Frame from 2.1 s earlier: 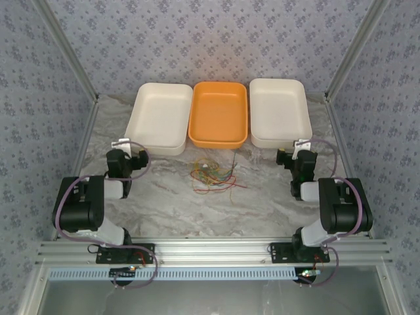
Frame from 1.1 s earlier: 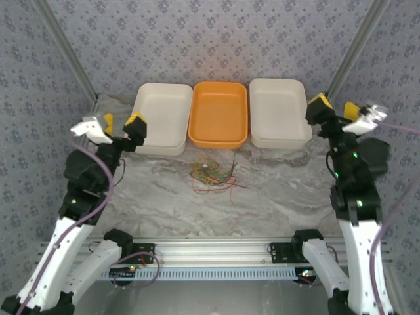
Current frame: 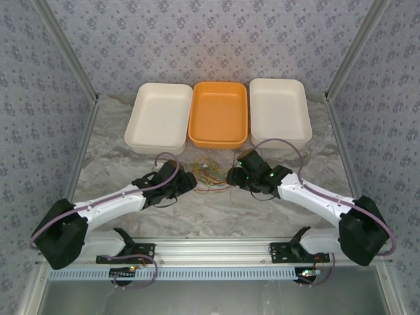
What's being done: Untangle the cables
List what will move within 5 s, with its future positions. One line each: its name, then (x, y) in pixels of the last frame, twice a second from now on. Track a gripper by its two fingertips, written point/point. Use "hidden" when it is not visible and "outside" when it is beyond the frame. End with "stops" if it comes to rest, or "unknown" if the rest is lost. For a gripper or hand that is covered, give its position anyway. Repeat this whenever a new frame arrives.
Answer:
green cable: (220, 175) (220, 175) (205, 164) (211, 168) (223, 170) (226, 172) (224, 169) (228, 174) (234, 181) (238, 181) (240, 179)
red cable: (218, 182) (218, 182) (202, 169) (207, 175) (218, 174) (220, 175) (219, 172) (226, 166) (232, 164) (229, 175) (227, 174)
red cable: (222, 182) (222, 182) (208, 165) (214, 170) (223, 171) (225, 171) (222, 169) (226, 160) (229, 157) (223, 172) (218, 171)
green cable: (211, 175) (211, 175) (196, 161) (204, 165) (215, 166) (216, 167) (214, 163) (216, 157) (219, 157) (220, 173) (217, 175)
yellow cable: (207, 173) (208, 173) (194, 159) (201, 162) (211, 163) (214, 165) (213, 162) (215, 154) (218, 154) (217, 177) (212, 184)
robot's left gripper: (181, 188)/(193, 181) (195, 180)/(202, 176) (186, 161)/(186, 161) (197, 160)/(197, 160) (209, 158)/(209, 158) (210, 157)/(210, 157) (210, 155)/(210, 155) (210, 159)/(211, 159) (202, 155)/(202, 155) (171, 175)/(185, 172) (201, 178)/(220, 186)
robot's right gripper: (231, 178)/(244, 182) (235, 175)/(236, 175) (258, 159)/(259, 159) (248, 160)/(257, 163) (230, 157)/(241, 161) (237, 157)/(241, 160) (237, 161)/(243, 176) (238, 151)/(238, 152) (235, 143)/(236, 143) (226, 165)/(226, 165) (213, 163)/(214, 163)

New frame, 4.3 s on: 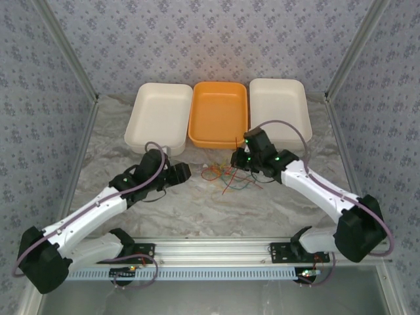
green cable: (238, 181) (239, 180) (239, 179) (237, 179) (243, 171) (263, 152) (276, 139) (259, 151) (247, 158) (243, 159) (240, 159)
red cable: (230, 176) (228, 175) (216, 170) (195, 166) (190, 170) (197, 174) (207, 178) (223, 182) (233, 184) stops
red cable: (224, 172) (220, 171) (209, 166) (191, 162) (186, 165) (192, 169) (199, 174) (214, 183) (222, 189) stops
green cable: (222, 173) (218, 174) (206, 173) (186, 171) (182, 174) (188, 177) (196, 180) (212, 185) (222, 188) stops
yellow cable: (219, 175) (214, 181) (205, 187) (186, 191) (172, 193) (177, 193) (183, 192) (196, 191) (204, 190) stops
robot's left gripper: (175, 175)/(188, 170) (194, 177)/(215, 182) (213, 175)/(213, 175) (179, 166)/(179, 166) (183, 172)/(183, 172) (183, 172)/(183, 172) (202, 182)/(203, 182) (215, 170)/(232, 173) (203, 158)/(217, 150) (205, 157)/(214, 149) (210, 153)/(210, 153)
robot's right gripper: (233, 159)/(234, 160) (216, 161)/(217, 161) (217, 161)/(217, 161) (242, 152)/(258, 157) (254, 174)/(264, 179) (258, 170)/(258, 170) (311, 136)/(312, 137) (281, 150)/(282, 150) (266, 152)/(266, 152) (257, 155)/(257, 155) (259, 154)/(260, 154)

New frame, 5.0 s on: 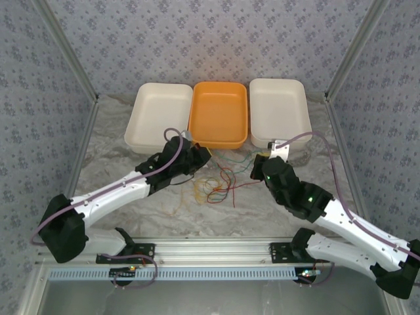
green cable: (240, 159) (257, 148) (256, 186) (260, 193) (262, 199) (262, 199) (261, 172) (247, 156) (232, 141) (224, 132) (221, 128)
robot's left gripper: (210, 154)/(210, 153) (217, 165)/(217, 165) (228, 170)/(228, 170) (234, 187)/(235, 187) (236, 186)/(236, 186) (236, 186)/(236, 186) (208, 179)/(208, 179) (171, 173)/(171, 173) (170, 170)/(183, 161) (199, 137)/(220, 150) (216, 133)/(232, 151)
robot's right gripper: (259, 154)/(260, 154) (282, 146)/(282, 146) (279, 194)/(279, 194) (280, 182)/(295, 195) (249, 178)/(264, 180) (247, 177)/(252, 177) (277, 130)/(278, 131) (293, 110)/(293, 110) (265, 85)/(265, 85) (241, 78)/(242, 78) (227, 85)/(227, 85)

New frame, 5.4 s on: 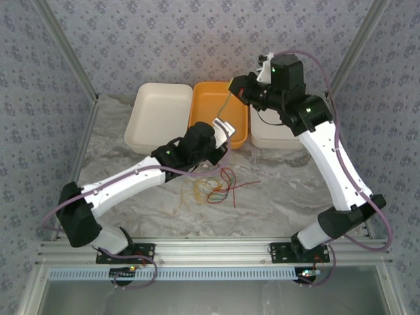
green cable: (218, 125) (174, 119) (156, 112) (159, 115) (164, 120) stops
red cable: (233, 184) (233, 184) (233, 184) (233, 184) (233, 184) (233, 184) (233, 184) (233, 186) (234, 188) (234, 189) (242, 178)
yellow cable: (204, 190) (204, 190) (204, 190) (204, 190) (204, 190) (204, 190) (205, 190) (207, 191) (209, 191) (212, 191) (218, 185)
robot's left gripper: (224, 139)/(224, 139) (183, 109)/(184, 109) (165, 94)/(165, 94) (173, 107)/(174, 107) (169, 104)/(177, 97) (191, 130)/(201, 129) (198, 185)/(213, 186) (213, 185)/(227, 189) (217, 189)/(220, 190) (218, 190)/(218, 190) (212, 189)/(212, 189)
robot's right gripper: (229, 86)/(229, 86) (233, 77)/(248, 89) (234, 126)/(252, 133) (234, 139)/(252, 145) (235, 142)/(254, 147) (244, 166)/(258, 171) (237, 182)/(248, 186) (242, 185)/(252, 191) (240, 185)/(248, 190) (238, 190)/(245, 191) (254, 180)/(254, 180)

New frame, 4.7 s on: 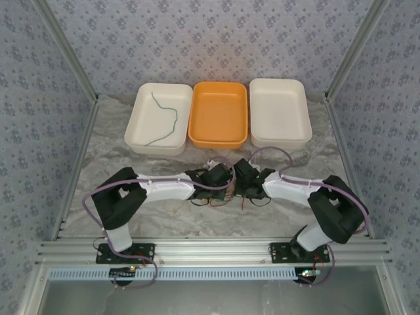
red cable: (235, 189) (247, 170) (269, 151) (258, 153) (252, 154) (252, 154) (244, 155) (253, 146) (247, 152) (242, 159) (233, 161)
red cable: (224, 192) (231, 180) (258, 166) (249, 170) (244, 170) (239, 167) (215, 157) (197, 157) (202, 163) (206, 169) (205, 173)
green cable: (224, 191) (232, 181) (258, 162) (248, 165) (241, 166) (233, 165) (205, 155) (178, 159) (188, 168) (197, 177) (199, 179)
yellow cable: (213, 191) (222, 181) (244, 169) (242, 176) (236, 176) (231, 176) (215, 177) (198, 182) stops
robot's left gripper: (218, 189)/(218, 189) (209, 187)/(210, 187) (200, 180)/(201, 180) (201, 175)/(215, 177) (225, 177)/(244, 187) (226, 172)/(226, 172) (195, 162)/(195, 162) (177, 162)/(178, 162) (180, 170)/(180, 170) (179, 177)/(198, 175) (171, 172)/(189, 163)
robot's right gripper: (244, 191)/(244, 191) (265, 170)/(265, 170) (286, 152)/(286, 153) (269, 156)/(269, 156) (261, 159)/(261, 159) (265, 159)/(265, 159) (274, 163)/(274, 163) (278, 165)/(278, 165) (285, 142)/(285, 142) (266, 160)/(266, 160) (252, 167)/(252, 167)

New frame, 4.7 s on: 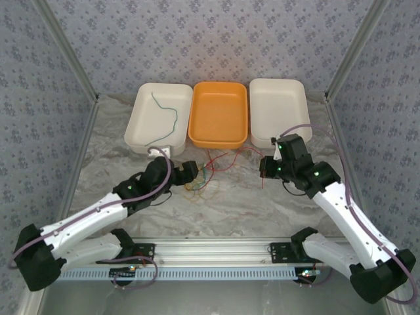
red cable: (239, 159) (228, 162) (220, 165) (219, 165) (210, 163) (194, 160) (192, 164) (210, 135) (226, 107) (223, 109) (220, 113)
robot's left gripper: (173, 169)/(193, 165) (175, 172)/(191, 162) (182, 175)/(192, 168) (187, 172)/(187, 172) (168, 151)/(168, 150) (160, 101)/(160, 100) (162, 97)/(163, 95) (162, 115)/(172, 103) (157, 150)/(169, 142) (155, 168)/(167, 160) (161, 179)/(173, 172)
robot's right gripper: (262, 165)/(262, 165) (246, 167)/(246, 167) (241, 168)/(241, 167) (242, 167)/(242, 167) (238, 174)/(239, 174) (216, 193)/(217, 193) (217, 185)/(218, 184) (241, 145)/(241, 145) (247, 118)/(247, 119) (235, 123)/(235, 123) (224, 116)/(236, 120)

